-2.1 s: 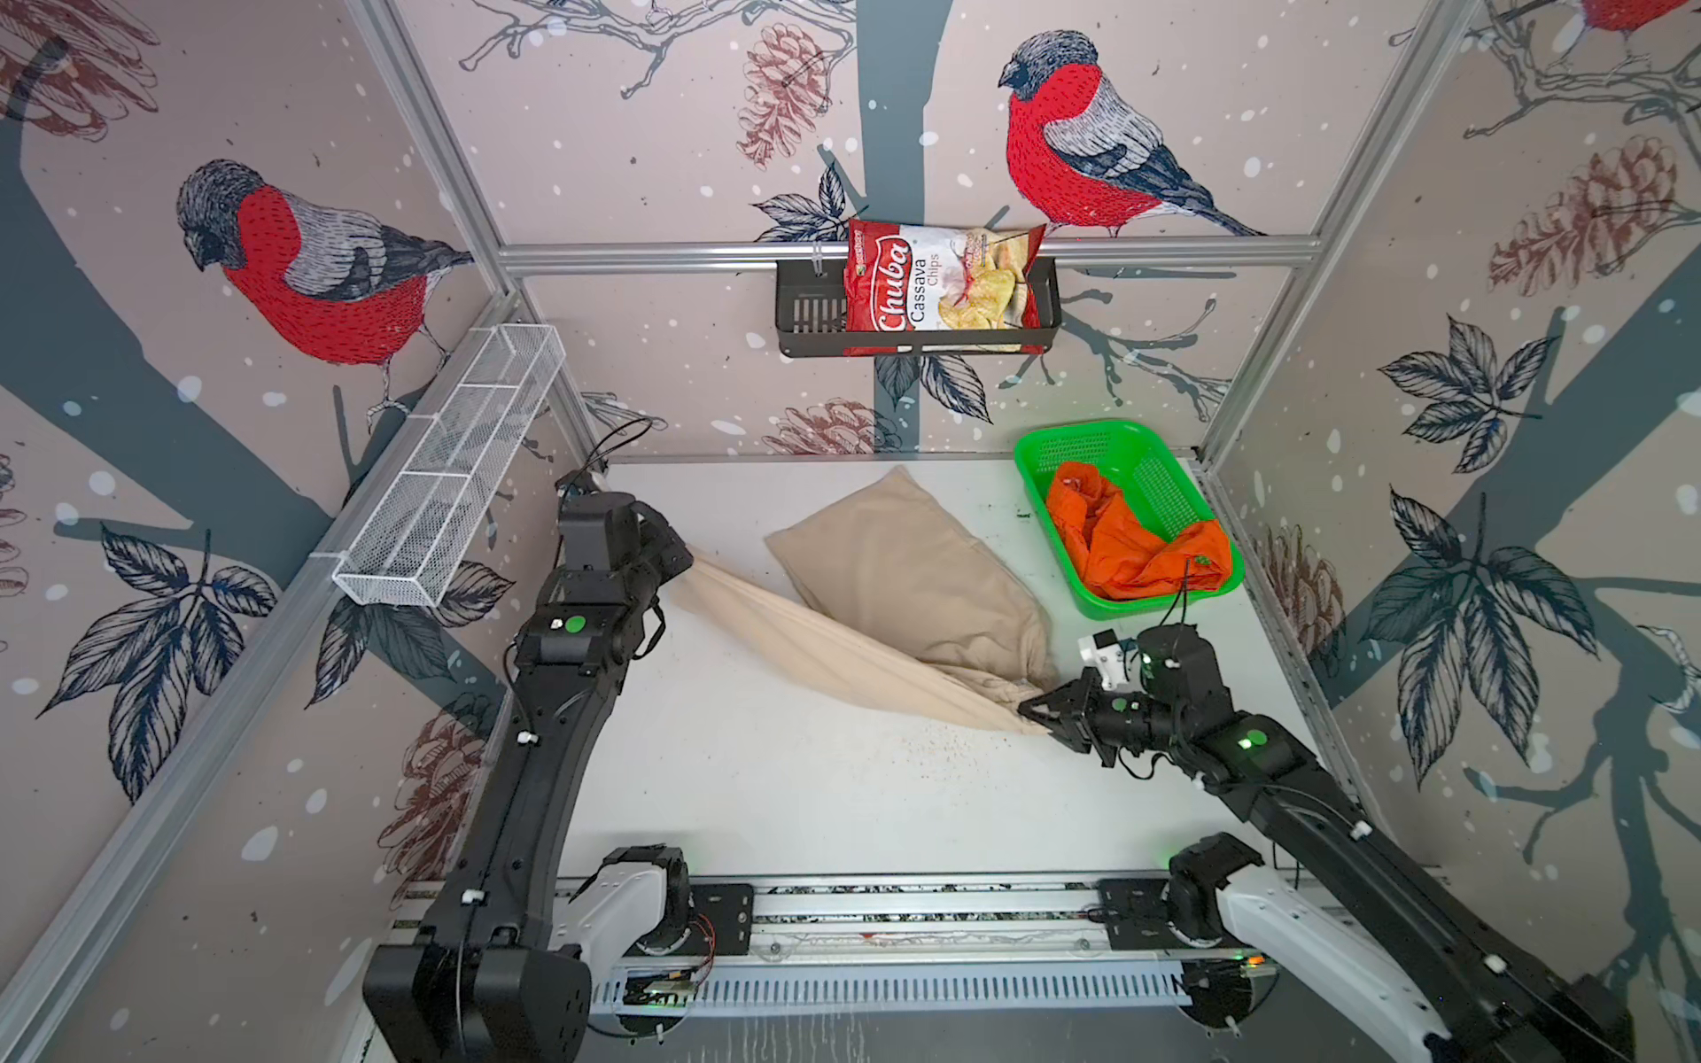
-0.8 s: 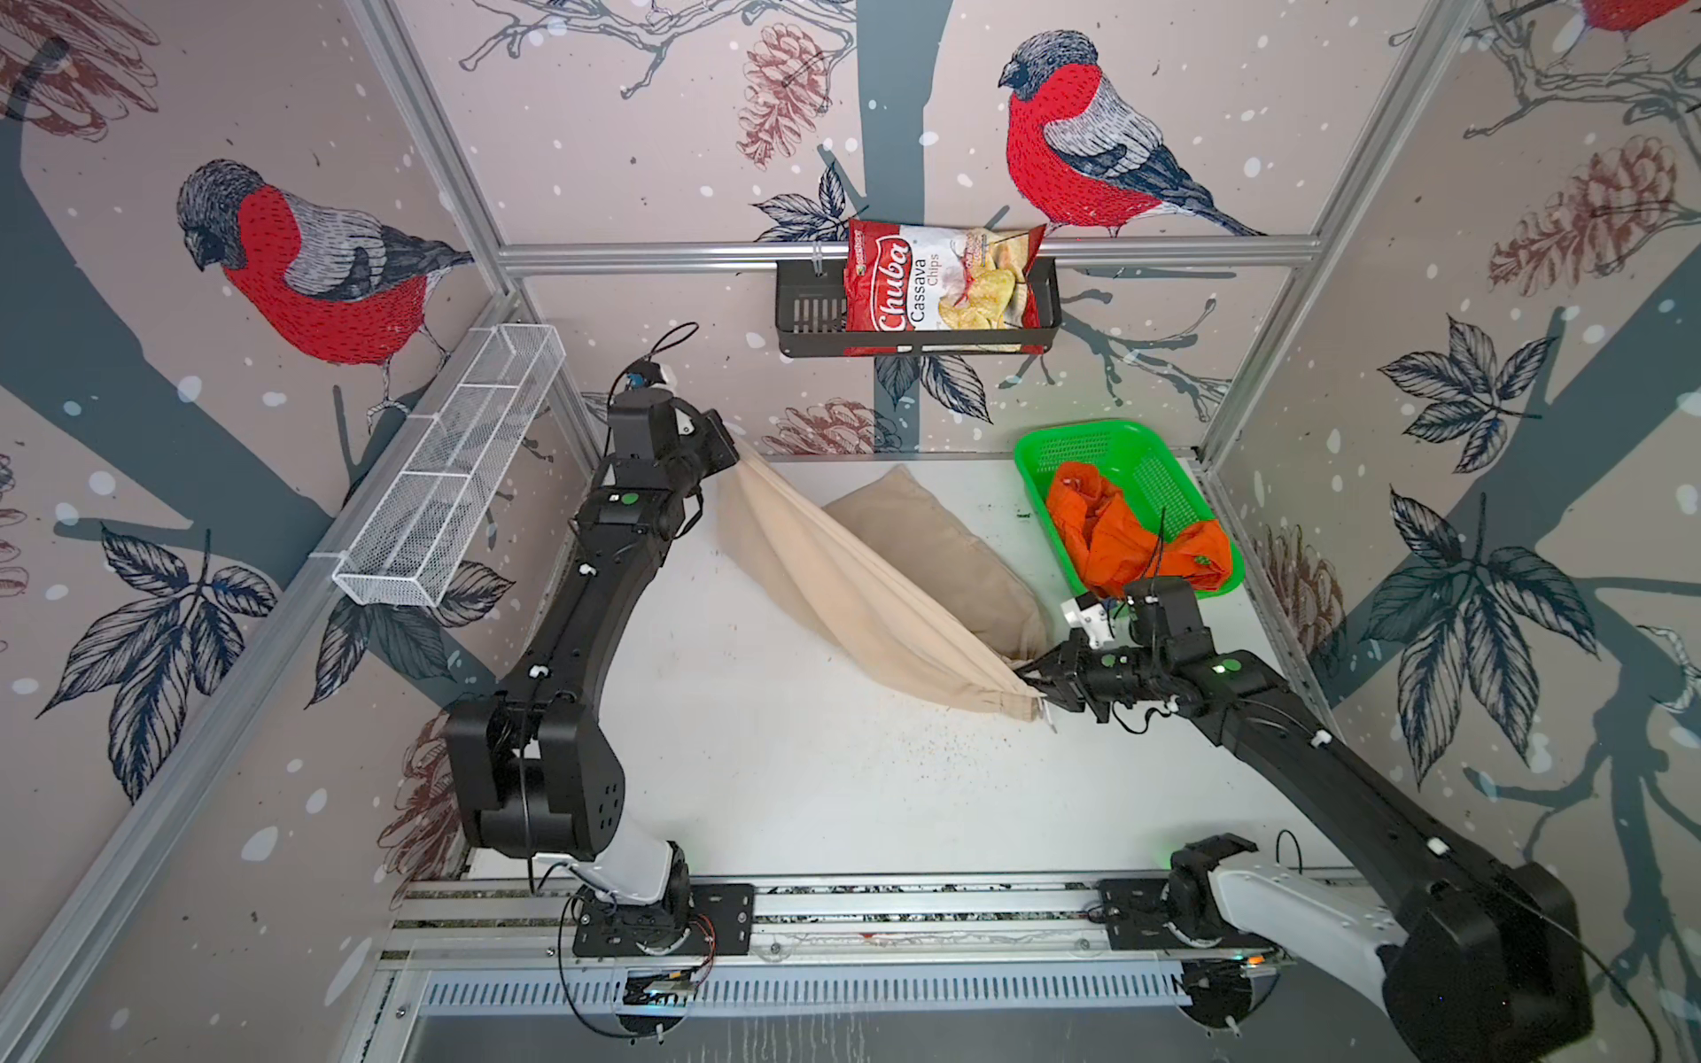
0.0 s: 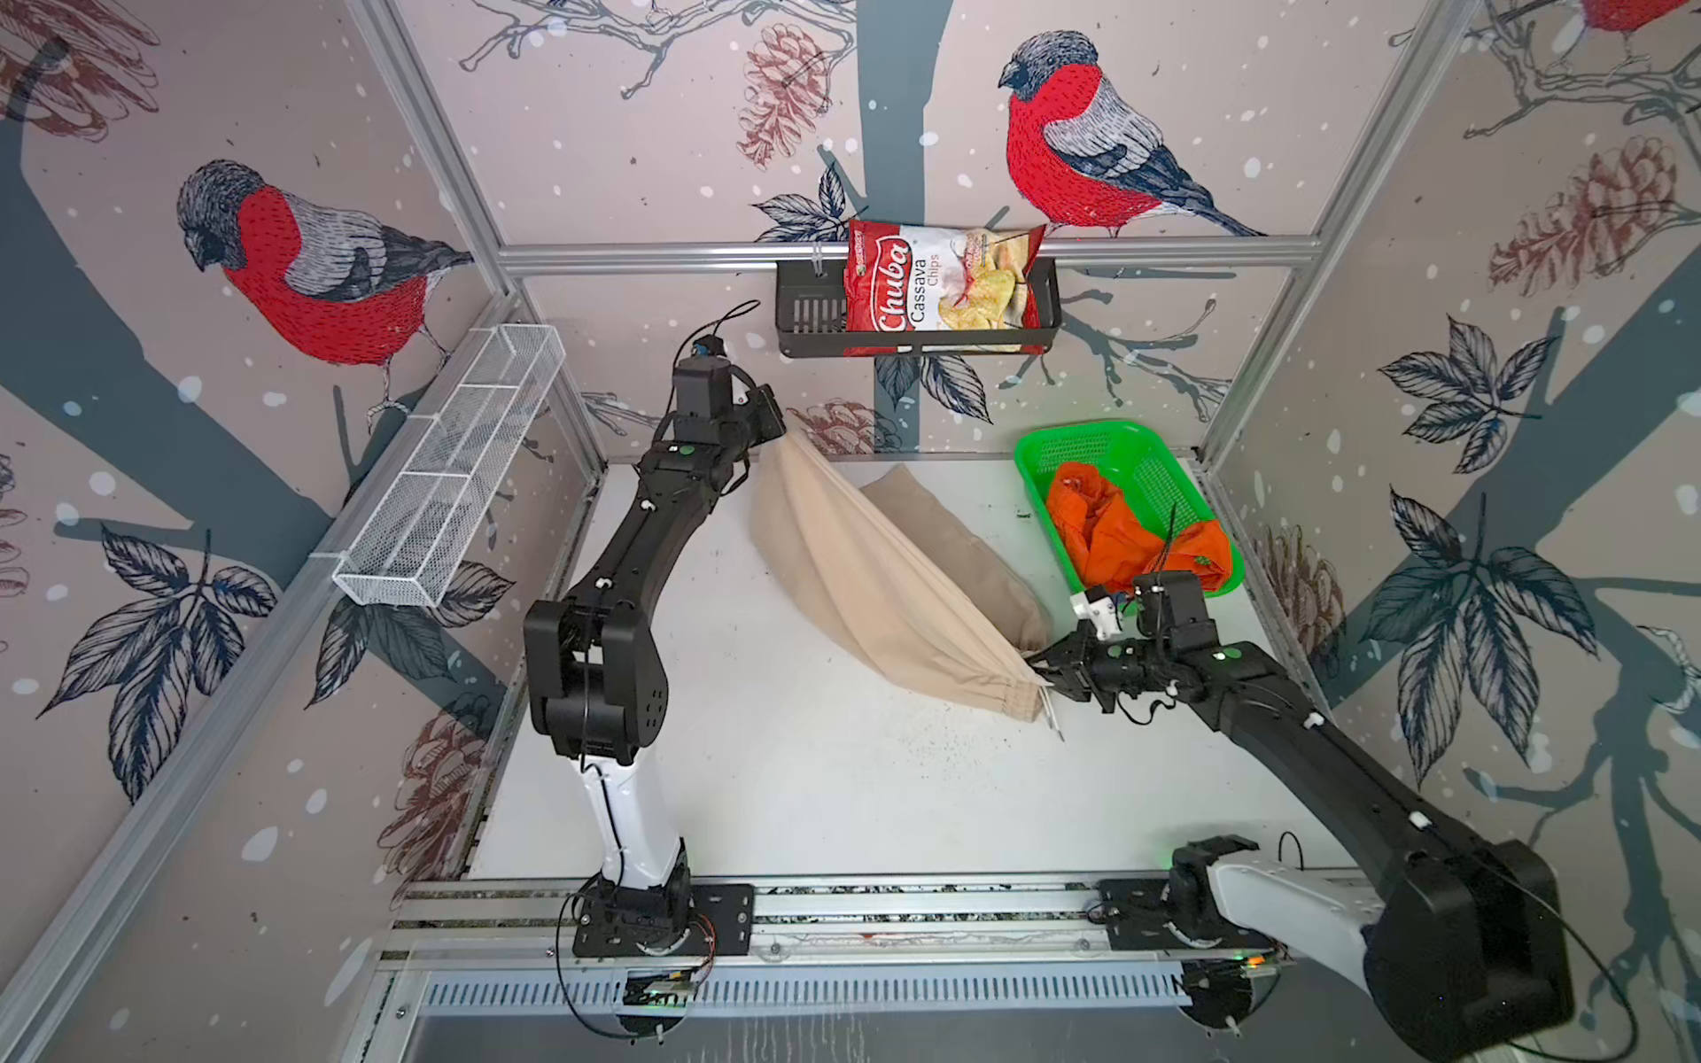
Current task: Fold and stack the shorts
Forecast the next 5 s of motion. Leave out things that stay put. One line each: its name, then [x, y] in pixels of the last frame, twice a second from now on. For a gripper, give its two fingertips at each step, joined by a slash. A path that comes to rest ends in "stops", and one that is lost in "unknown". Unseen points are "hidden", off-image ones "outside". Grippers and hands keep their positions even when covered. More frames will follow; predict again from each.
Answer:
beige shorts: [898, 577] [901, 571] [910, 569] [921, 567] [928, 571] [924, 575] [922, 574] [918, 574] [917, 576] [911, 597] [900, 630]
robot's left gripper: [768, 400]/[769, 400] [800, 384]/[801, 383] [822, 374]/[823, 374] [872, 370]/[873, 369] [867, 368]/[877, 367] [858, 376]/[884, 375] [824, 445]/[853, 443] [792, 543]/[820, 525] [802, 547]/[828, 526] [814, 535]/[815, 534] [753, 631]/[757, 628]
robot's right gripper: [1022, 668]/[1023, 669] [1024, 663]/[1025, 665] [1025, 661]/[1027, 663] [1029, 672]/[1030, 674] [1031, 657]/[1042, 676] [1050, 592]/[1073, 612] [948, 640]/[979, 644] [931, 649]/[962, 650] [940, 660]/[971, 661] [959, 669]/[989, 672] [974, 712]/[1004, 713]

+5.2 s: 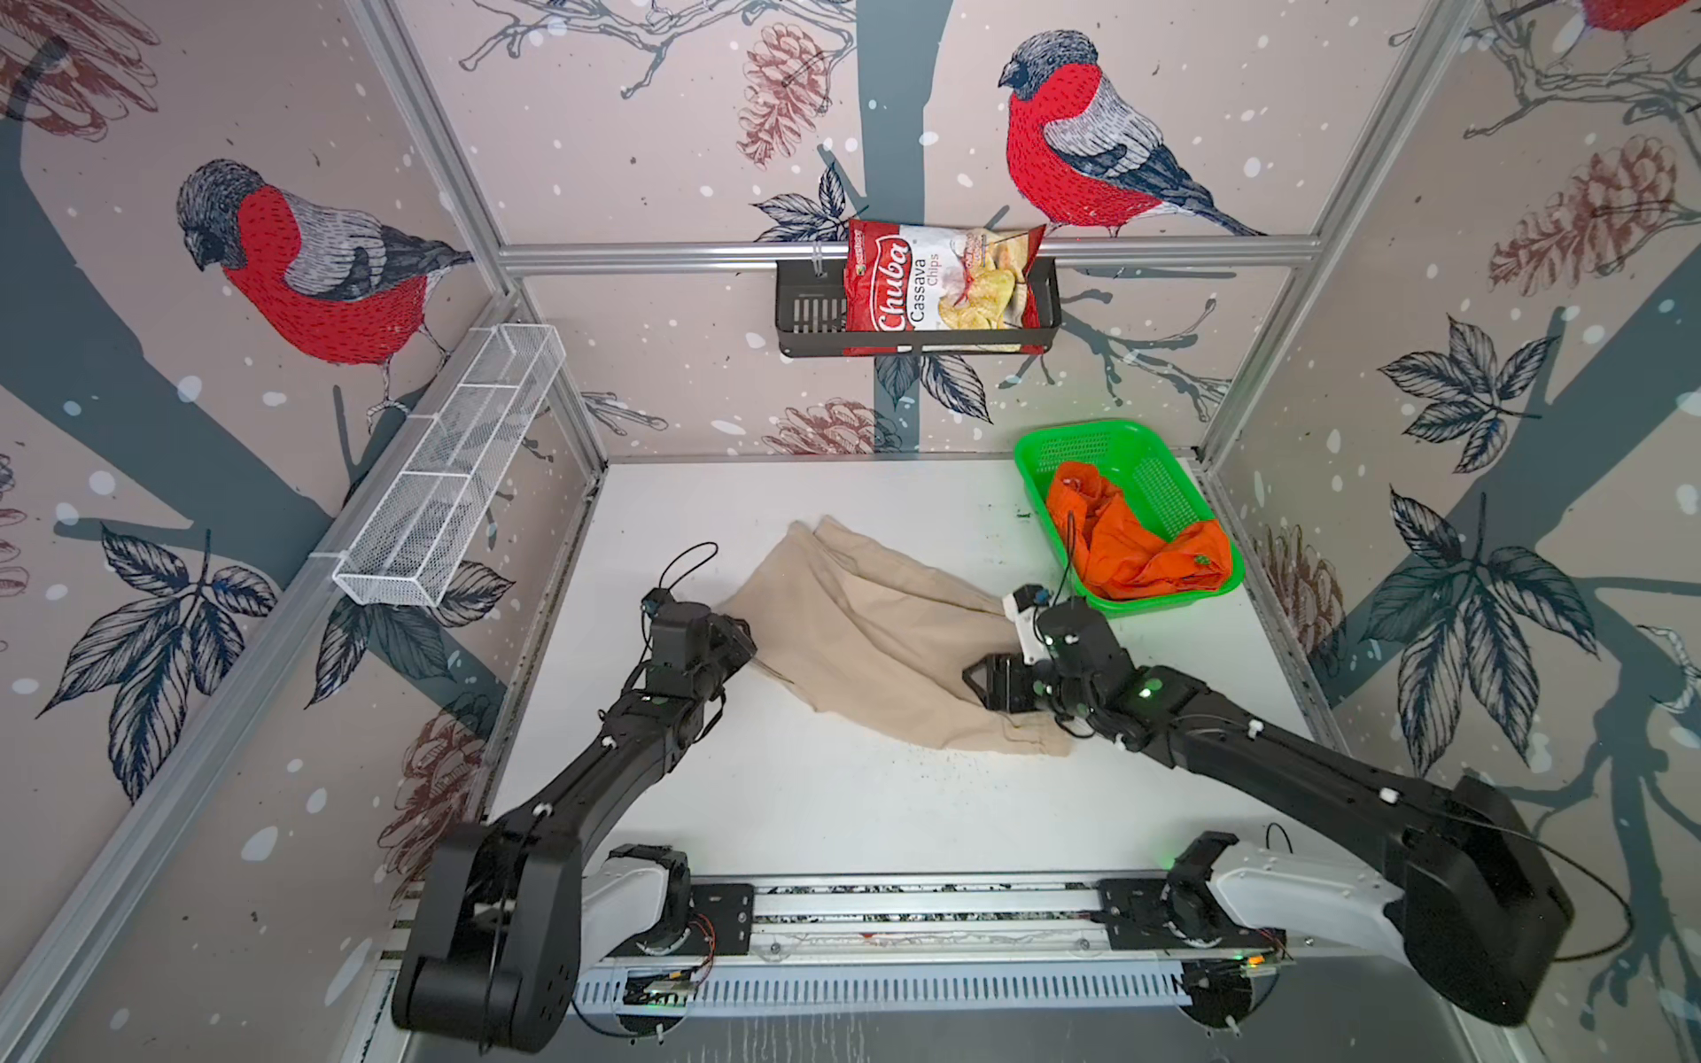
robot's left gripper: [724, 643]/[745, 624] [760, 624]/[767, 619] [773, 648]/[775, 647] [773, 642]/[775, 641] [771, 643]/[775, 640] [764, 581]/[782, 572] [786, 642]/[788, 641] [770, 639]/[775, 636] [754, 624]/[757, 622] [759, 649]/[759, 648] [752, 653]/[754, 651]
robot's right gripper: [964, 675]/[999, 673] [896, 602]/[933, 579] [865, 591]/[893, 571] [876, 589]/[883, 584] [906, 551]/[913, 549] [928, 535]/[953, 529] [942, 660]/[966, 659] [973, 660]/[1001, 658] [856, 679]/[880, 671] [872, 727]/[889, 720] [894, 767]/[910, 759]

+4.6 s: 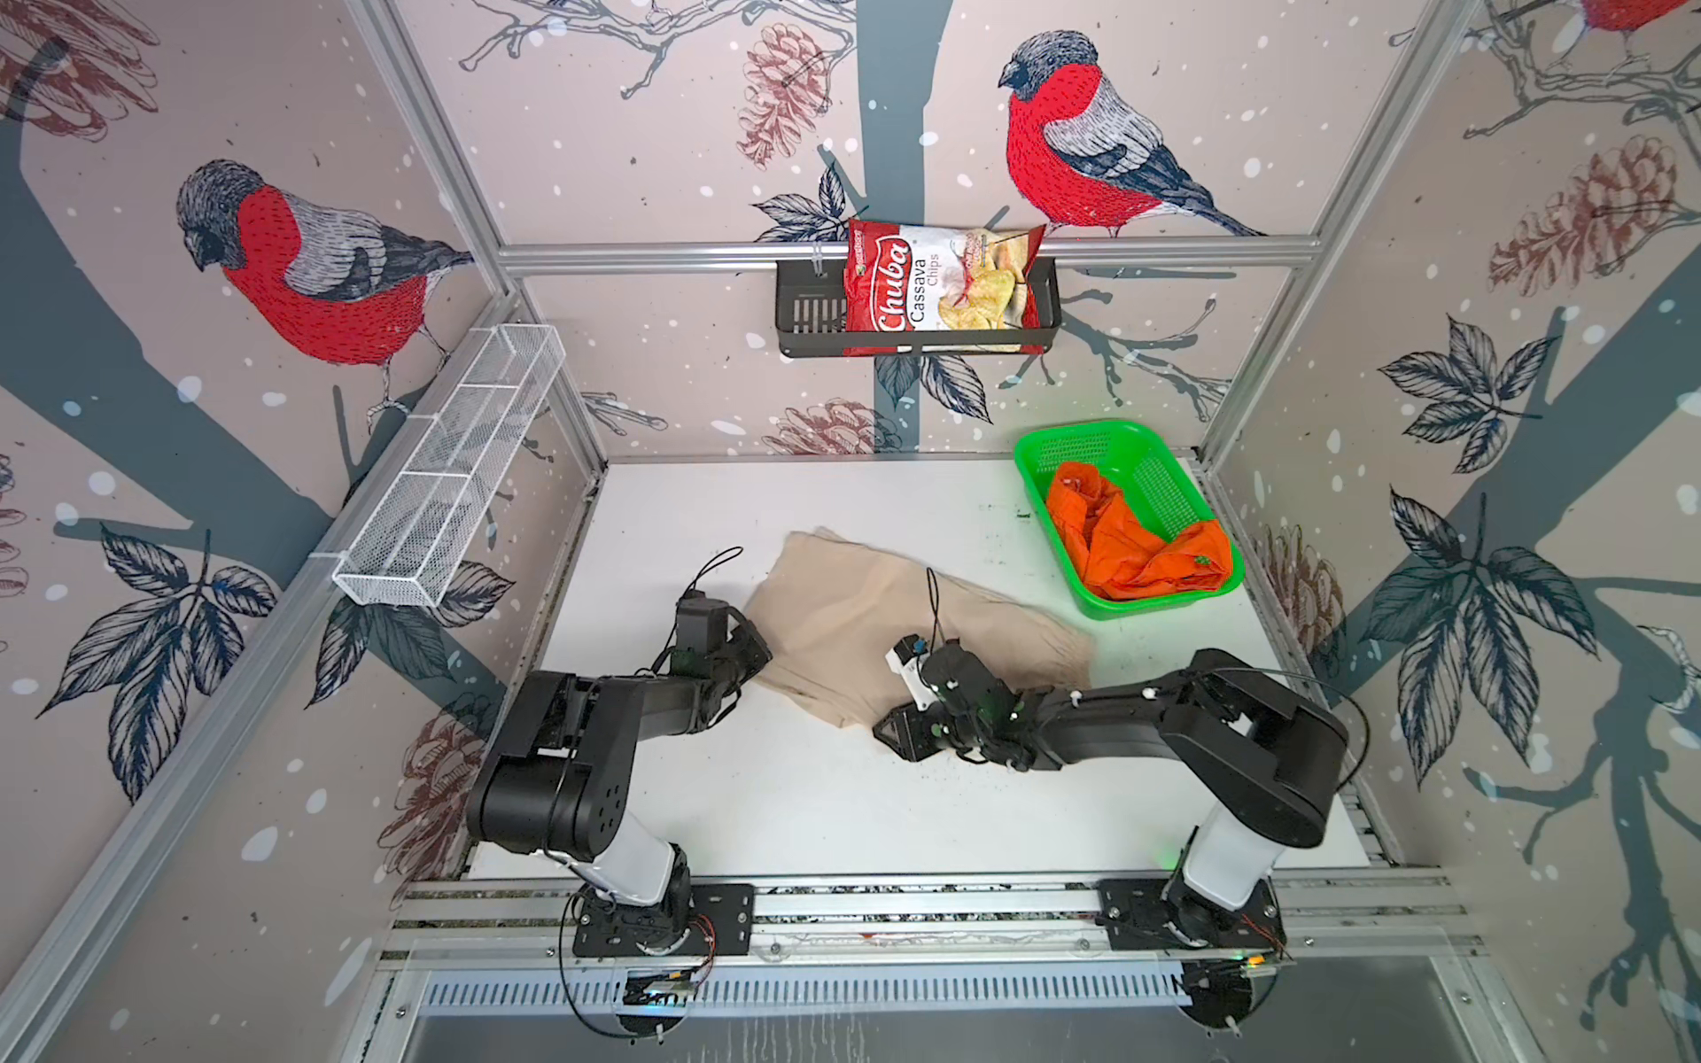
beige shorts: [901, 643] [898, 656] [891, 667] [883, 677] [876, 685] [868, 683] [866, 683] [866, 679] [862, 673] [857, 666] [852, 662]
robot's left gripper: [760, 645]/[760, 645] [745, 655]/[756, 647] [762, 591]/[775, 585] [832, 580]/[836, 579] [817, 560]/[820, 558] [773, 510]/[796, 501] [897, 581]/[929, 600] [1054, 701]/[1065, 754] [1044, 726]/[1048, 774] [1025, 725]/[1029, 739] [1024, 720]/[1025, 723]
robot's right gripper: [878, 739]/[894, 732] [894, 769]/[913, 760] [889, 710]/[914, 702] [887, 727]/[910, 718] [862, 744]/[885, 735] [823, 657]/[851, 651] [977, 629]/[1005, 632] [1102, 649]/[1128, 671] [1104, 657]/[1127, 681] [1096, 656]/[1117, 685] [1052, 669]/[1064, 705]

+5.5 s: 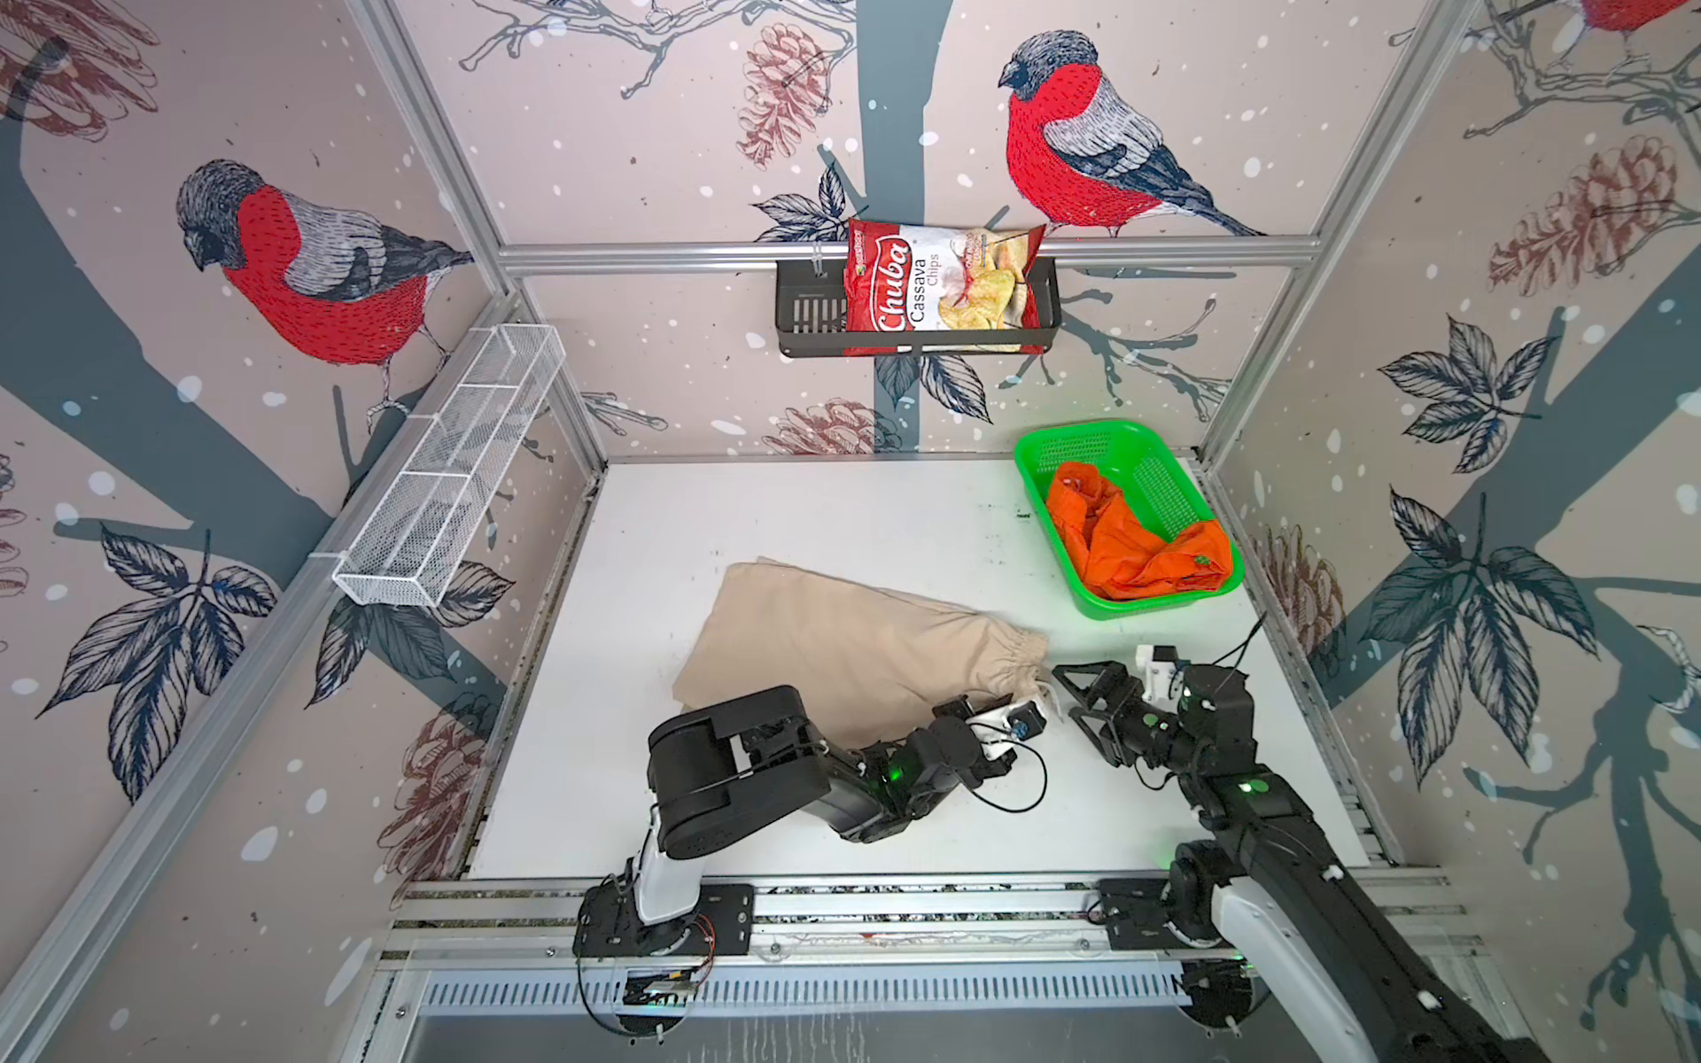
beige shorts: [848, 659] [848, 659] [853, 659] [856, 662] [848, 662] [877, 656] [944, 643] [965, 619] [940, 624] [923, 631] [910, 635]
robot's left gripper: [1014, 697]/[1016, 700] [1013, 700]/[1015, 703] [1021, 712]/[1024, 716] [1005, 710]/[1023, 750] [979, 688]/[1010, 733] [926, 652]/[967, 686] [855, 635]/[898, 642] [818, 666]/[856, 662] [828, 682]/[849, 679] [844, 672]/[859, 669] [845, 670]/[860, 668]
robot's right gripper: [1056, 671]/[1070, 709] [1035, 662]/[1041, 710] [1030, 653]/[1036, 703] [1027, 662]/[1034, 698] [1019, 686]/[1026, 702] [1037, 645]/[1043, 650] [1079, 592]/[1087, 594] [1059, 546]/[1068, 546] [999, 538]/[1007, 538] [942, 545]/[950, 545] [898, 562]/[906, 562]

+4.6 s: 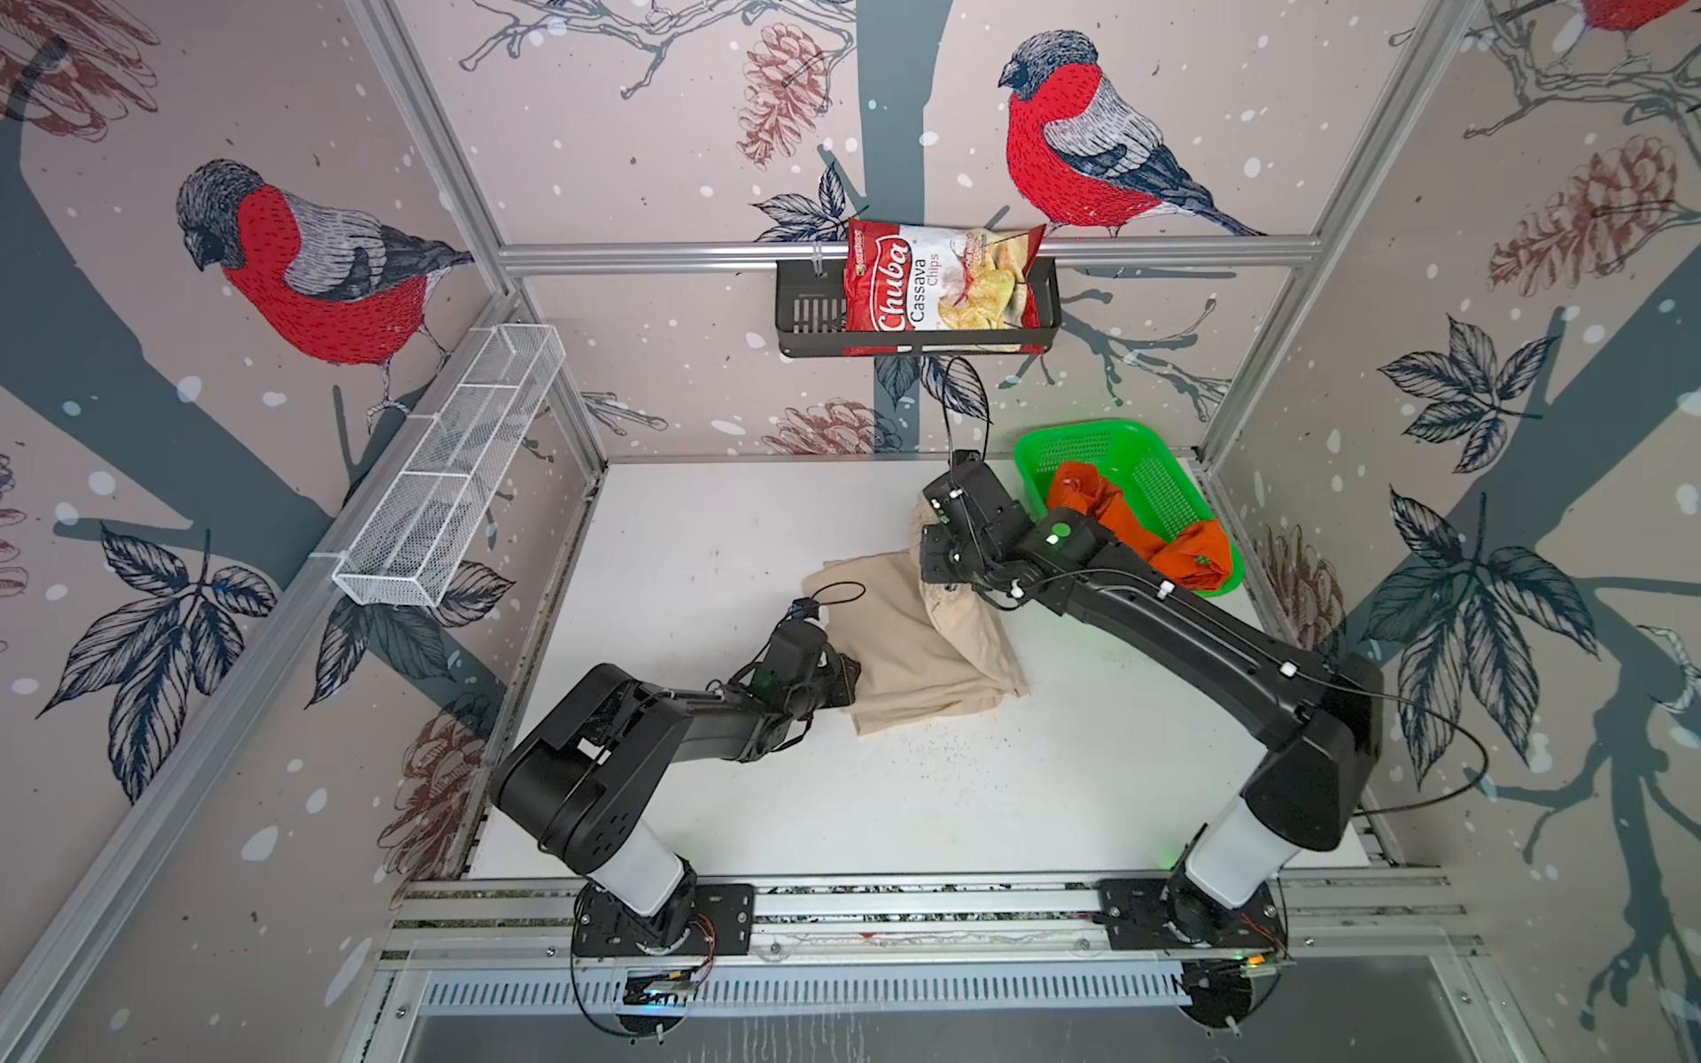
beige shorts: [920, 632] [909, 636] [909, 640] [909, 639] [907, 638] [894, 637] [871, 632] [840, 617] [809, 601] [766, 573] [732, 550]
robot's left gripper: [844, 671]/[859, 669] [845, 669]/[860, 668] [814, 664]/[839, 658] [781, 638]/[808, 630] [855, 629]/[879, 627] [819, 620]/[840, 613] [796, 574]/[836, 565] [848, 647]/[899, 648] [782, 611]/[831, 609] [704, 570]/[751, 564] [685, 534]/[734, 531]
robot's right gripper: [933, 547]/[941, 547] [890, 569]/[898, 569] [854, 613]/[868, 613] [826, 596]/[864, 599] [954, 633]/[989, 642] [945, 672]/[974, 677] [906, 621]/[941, 631] [968, 618]/[1003, 634] [1001, 634]/[1035, 653] [1009, 646]/[1042, 664] [1019, 638]/[1053, 656]

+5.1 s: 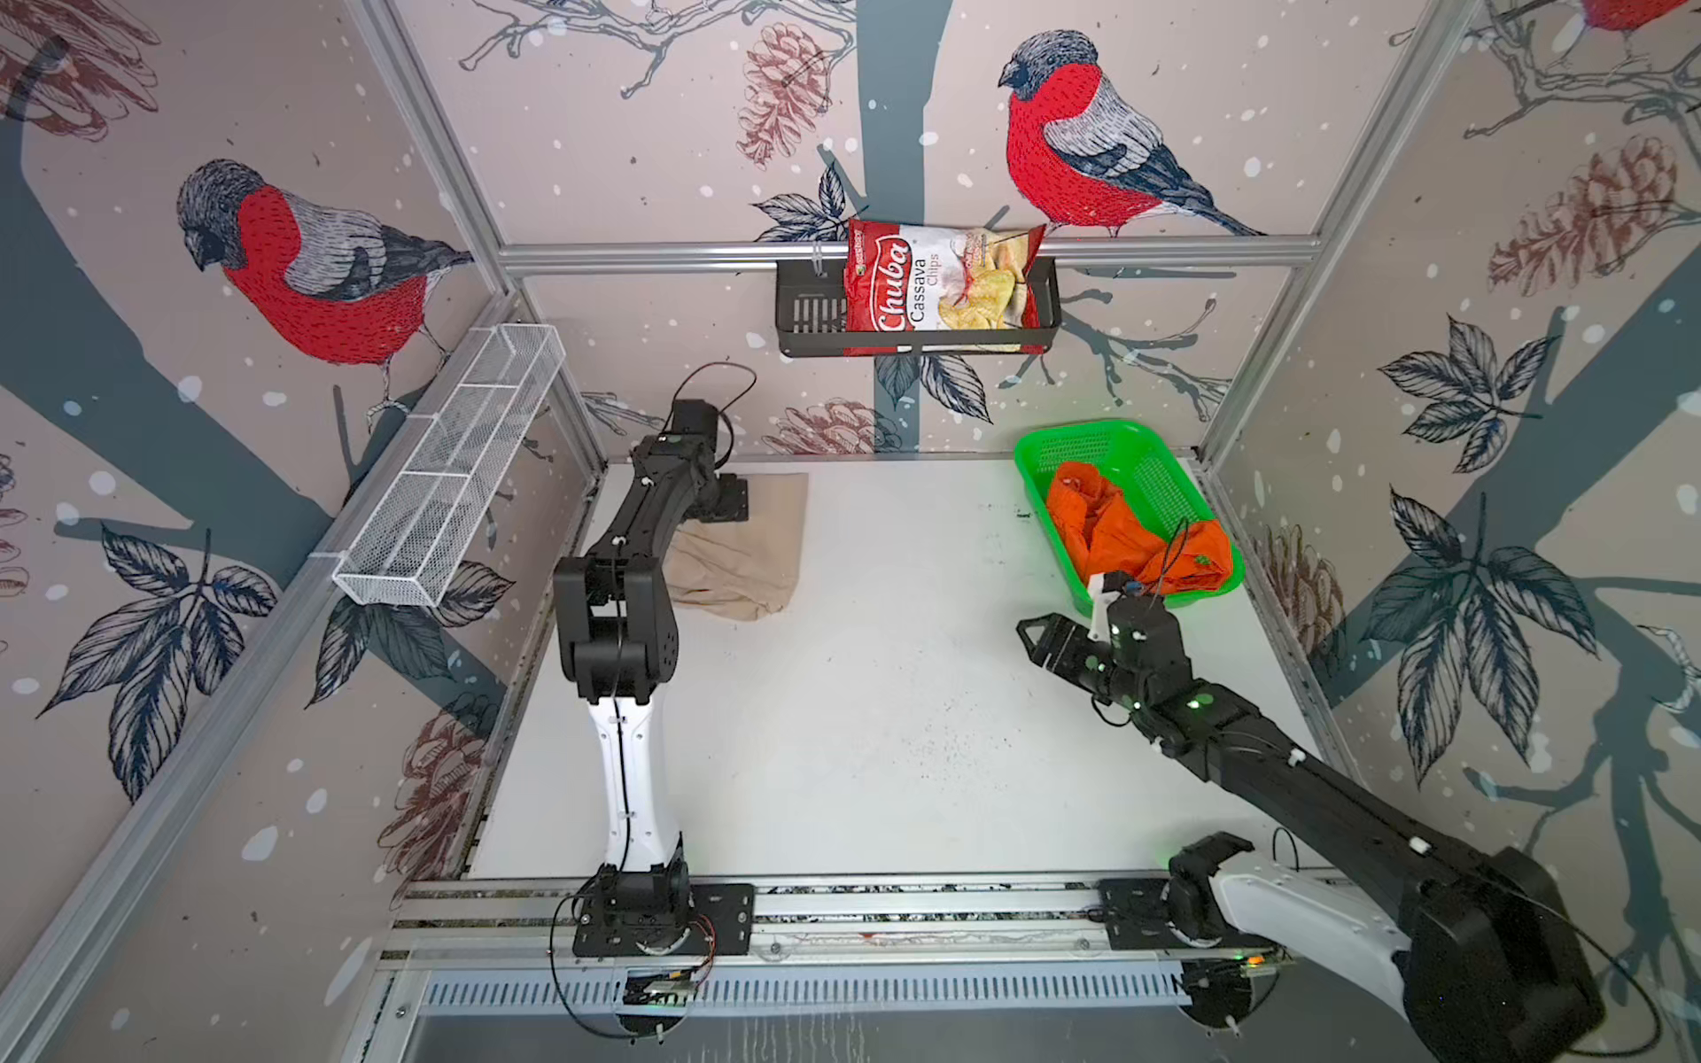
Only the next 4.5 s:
orange shorts: [1127, 539] [1127, 539] [1127, 539] [1126, 539] [1134, 520] [1153, 465] [1091, 478] [1013, 575] [935, 672] [915, 691]
robot's left gripper: [691, 515]/[741, 512] [775, 577]/[826, 576] [801, 635]/[845, 629] [807, 628]/[850, 623] [808, 625]/[851, 620] [802, 598]/[847, 595] [788, 586]/[835, 584] [758, 584]/[809, 579] [753, 586]/[804, 581] [808, 666]/[845, 662]
robot's right gripper: [1020, 625]/[1054, 643] [1054, 585]/[1093, 600] [1117, 550]/[1163, 568] [1093, 541]/[1143, 556] [1114, 547]/[1118, 549] [1170, 408]/[1175, 410] [1140, 373]/[1144, 372] [986, 484]/[989, 481] [956, 541]/[996, 519] [921, 696]/[962, 677]

